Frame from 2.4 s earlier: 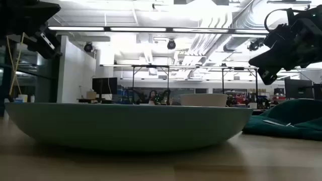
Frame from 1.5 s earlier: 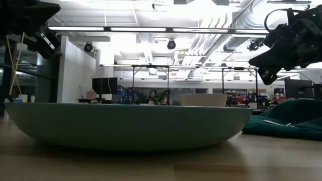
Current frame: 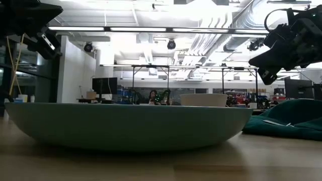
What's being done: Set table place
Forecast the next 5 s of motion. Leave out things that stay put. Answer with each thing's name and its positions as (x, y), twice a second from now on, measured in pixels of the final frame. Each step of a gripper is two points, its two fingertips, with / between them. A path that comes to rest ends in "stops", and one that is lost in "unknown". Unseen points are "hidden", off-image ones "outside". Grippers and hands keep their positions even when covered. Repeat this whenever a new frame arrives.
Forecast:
robot's left gripper: outside outside outside (71, 3)/(71, 3) (74, 7)/(74, 7) (74, 8)/(74, 8) (74, 8)/(74, 8) (74, 10)/(74, 10) stops
robot's right gripper: (248, 63)/(248, 63) (244, 57)/(244, 57) (237, 52)/(237, 52) (236, 17)/(236, 17) (212, 29)/(212, 29) (202, 59)/(203, 60) (200, 81)/(201, 82) (203, 94)/(204, 94) (200, 94)/(200, 94) (199, 95)/(199, 95) (203, 95)/(203, 96)

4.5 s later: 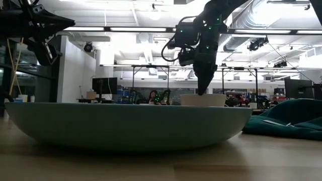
white ribbed bowl: (203, 106) (203, 106) (204, 106) (206, 106) (213, 106) stops
robot's right gripper: (199, 95)/(199, 95) (203, 95)/(203, 96) (212, 96)/(212, 97) (212, 96)/(212, 96) (215, 95)/(215, 95) (213, 95)/(213, 95) (211, 100)/(211, 100) (211, 101)/(211, 101) (211, 100)/(211, 101) (207, 101)/(207, 102) (206, 102)/(206, 102)

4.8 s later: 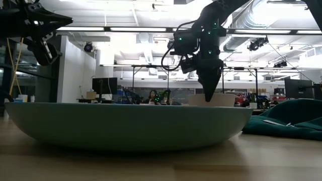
white ribbed bowl: (212, 106) (210, 106) (203, 100) (181, 72) (169, 45) (161, 34) (156, 36) (148, 39) (133, 44) (139, 60) (142, 70)
robot's left gripper: (72, 10)/(72, 10) (72, 10)/(72, 10) (72, 10)/(72, 10) (71, 9)/(71, 9) (69, 7)/(69, 7) (65, 4)/(65, 4) (65, 6)/(65, 5) (61, 4)/(61, 4) (58, 7)/(58, 7) (54, 5)/(54, 5) (52, 4)/(52, 4)
robot's right gripper: (206, 101)/(206, 102) (206, 102)/(206, 102) (203, 96)/(203, 96) (175, 57)/(175, 57) (168, 28)/(168, 28) (159, 3)/(159, 3) (152, 4)/(152, 4) (145, 4)/(145, 4) (133, 17)/(133, 17) (144, 34)/(144, 34) (150, 53)/(150, 53)

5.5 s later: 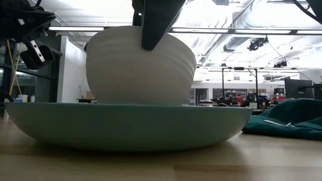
white ribbed bowl: (141, 70) (142, 75) (142, 79) (141, 82) (139, 85) (138, 88) stops
robot's left gripper: (52, 4)/(52, 4) (52, 4)/(52, 4) (52, 4)/(52, 4) (52, 4)/(52, 4) (52, 4)/(52, 4) (52, 4)/(52, 4) (50, 3)/(50, 3) (50, 2)/(50, 2) (51, 3)/(50, 3) (60, 9)/(60, 8) (62, 10)/(62, 9)
robot's right gripper: (150, 53)/(150, 53) (169, 59)/(169, 59) (164, 68)/(164, 68) (160, 68)/(160, 68) (160, 67)/(158, 69) (150, 59)/(146, 66) (138, 37)/(136, 49) (140, 18)/(142, 23) (141, 30)/(147, 33) (148, 44)/(153, 47) (160, 74)/(164, 76)

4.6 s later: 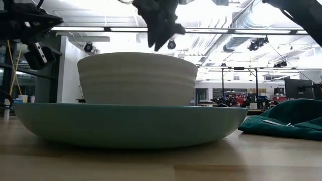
robot's left gripper: (61, 9)/(61, 9) (62, 10)/(62, 10) (69, 6)/(69, 6) outside outside outside (116, 11)/(116, 11) (138, 20)/(137, 18) (148, 38)/(146, 36) (166, 42)/(163, 41) (171, 54)/(168, 53)
robot's right gripper: (151, 49)/(157, 51) (165, 80)/(169, 82) (158, 86)/(162, 88) (150, 30)/(154, 34) (159, 7)/(162, 11) outside outside (192, 13)/(192, 13) (206, 8)/(206, 8) (208, 11)/(208, 11) (210, 13)/(210, 13)

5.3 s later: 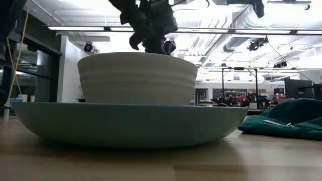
robot's left gripper: (174, 59)/(171, 58) (183, 65)/(179, 65) (182, 76)/(179, 76) (183, 87)/(180, 87) (185, 87)/(182, 87) (187, 95)/(184, 94) (186, 95)/(183, 95) (183, 103)/(179, 102) (181, 109)/(177, 109) stops

